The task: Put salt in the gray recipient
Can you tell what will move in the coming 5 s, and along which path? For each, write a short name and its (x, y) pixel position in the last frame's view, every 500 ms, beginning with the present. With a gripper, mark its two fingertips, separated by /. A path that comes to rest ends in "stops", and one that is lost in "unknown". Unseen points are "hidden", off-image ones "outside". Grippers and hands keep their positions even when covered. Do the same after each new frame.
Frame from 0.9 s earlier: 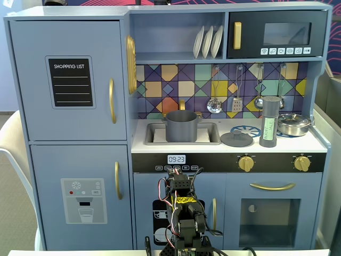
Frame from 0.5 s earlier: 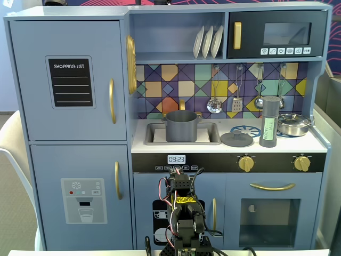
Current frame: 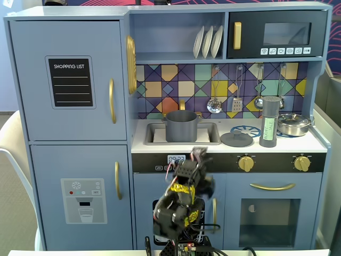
gray salt grinder with green label: (270, 122) (270, 122) (270, 122) (270, 122) (270, 122) (267, 119) (253, 95) (210, 91) (176, 92) (163, 88) (163, 83)
black robot gripper: (212, 181)/(206, 180) (244, 148)/(234, 144) (262, 133)/(248, 130) (276, 123)/(259, 121) (281, 119)/(264, 118) (279, 115)/(261, 114) (260, 101)/(246, 93) (213, 100)/(209, 84) (175, 100)/(182, 85) (163, 98)/(173, 84) (161, 91)/(172, 77)

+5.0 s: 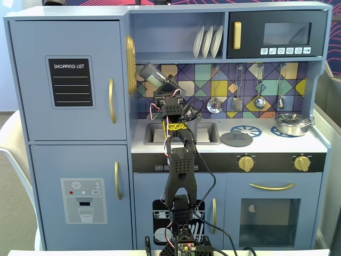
gray salt grinder with green label: (163, 83) (160, 91) (166, 90) (195, 84) (240, 86) (267, 100) (269, 109) (272, 118) (273, 122) stops
black robot gripper: (161, 91)/(172, 77) (159, 99)/(169, 85) (164, 98)/(174, 85) (198, 93)/(196, 80) (249, 89)/(233, 83) (279, 96)/(259, 96) (281, 106)/(262, 105) (284, 115)/(265, 115) (258, 127)/(242, 126) (214, 141)/(202, 138) (187, 170)/(182, 169)

